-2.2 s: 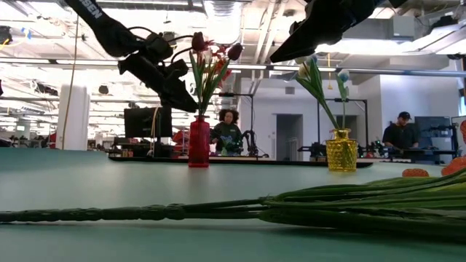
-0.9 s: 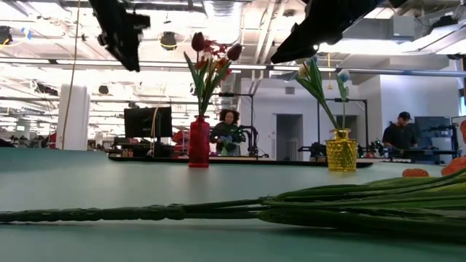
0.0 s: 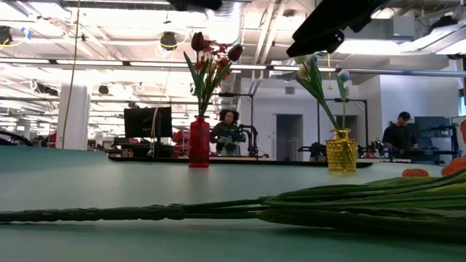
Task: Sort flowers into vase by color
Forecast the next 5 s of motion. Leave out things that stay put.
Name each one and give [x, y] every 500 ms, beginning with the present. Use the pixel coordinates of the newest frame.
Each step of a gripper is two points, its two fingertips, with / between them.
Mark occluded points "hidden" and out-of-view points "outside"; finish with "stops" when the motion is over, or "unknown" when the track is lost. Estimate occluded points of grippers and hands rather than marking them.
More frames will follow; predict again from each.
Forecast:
orange flower bunch with green stem: [357, 205] [357, 205] [358, 205] [338, 160] [293, 66] [210, 12] [174, 4] [185, 4] [195, 4] [196, 4] [200, 5]
robot's left gripper: [219, 2]/outside [257, 88]/[247, 61] [253, 211]/[252, 243] [237, 197]/[237, 198] [220, 82]/[220, 82] outside outside outside outside outside [206, 0]/outside
robot's right gripper: [294, 41]/[288, 56] [325, 50]/[312, 66] [342, 107]/[331, 113] [328, 91]/[322, 95] [321, 36]/[323, 35] [274, 86]/[275, 86] [215, 43]/[216, 51] [195, 17]/[199, 27] [192, 4]/[197, 15] [193, 6]/[194, 9] [198, 31]/[198, 31]

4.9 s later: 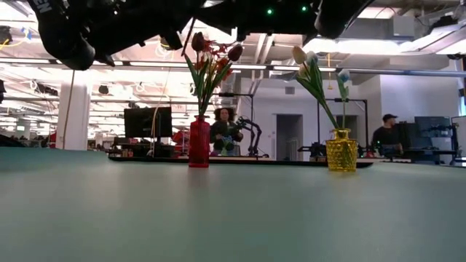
orange flower bunch with green stem: [197, 4] [209, 9] [211, 14] [211, 16] [211, 16] [210, 16] [188, 9] [165, 23] [172, 36] [177, 49] [192, 74]
robot's left gripper: outside [212, 19]/[211, 16] [217, 41]/[216, 34] [226, 44]/[226, 38] [220, 38]/[221, 35] [220, 38]/[220, 38] [198, 32]/[198, 32] [174, 51]/[174, 51] [185, 67]/[185, 67] [190, 79]/[190, 79] [201, 102]/[201, 102]
robot's right gripper: [194, 23]/[195, 24] [215, 53]/[215, 53] [217, 59]/[217, 59] [217, 59]/[217, 59] [218, 61]/[218, 61] [216, 57]/[217, 58] [220, 67]/[223, 67] [219, 97]/[224, 99] [209, 115]/[215, 116] stops

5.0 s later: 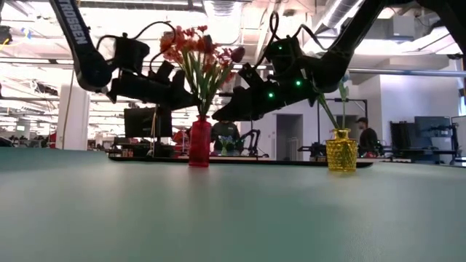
robot's left gripper: [201, 102]/[201, 102] [204, 113]/[204, 113] [203, 112]/[204, 111] [196, 105]/[199, 103] [187, 111]/[190, 109] [155, 108]/[159, 108] [170, 76]/[169, 70] [162, 50]/[154, 43] [147, 78]/[141, 75] [135, 70]/[132, 64] [130, 64]/[126, 57]
robot's right gripper: [212, 116]/[218, 118] [213, 117]/[219, 118] [213, 117]/[219, 118] [213, 117]/[219, 118] [213, 117]/[219, 118] [212, 117]/[218, 118] [232, 99]/[236, 105] [253, 77]/[252, 87] [274, 91]/[274, 91] [307, 95]/[306, 96] [332, 96]/[332, 96]

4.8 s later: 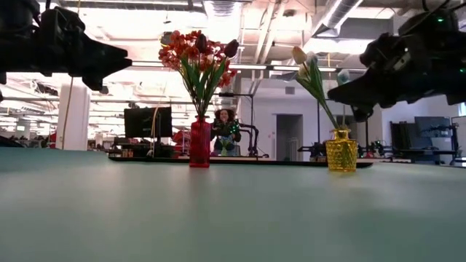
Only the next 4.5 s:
robot's left gripper: [130, 63]/[127, 56] [130, 64]/[126, 57] [130, 65]/[126, 58] [130, 71]/[126, 65] [130, 78]/[128, 73] [130, 84]/[127, 79] stops
robot's right gripper: [325, 95]/[325, 95] [337, 96]/[336, 97] [347, 112]/[347, 112] [357, 117]/[357, 118] stops

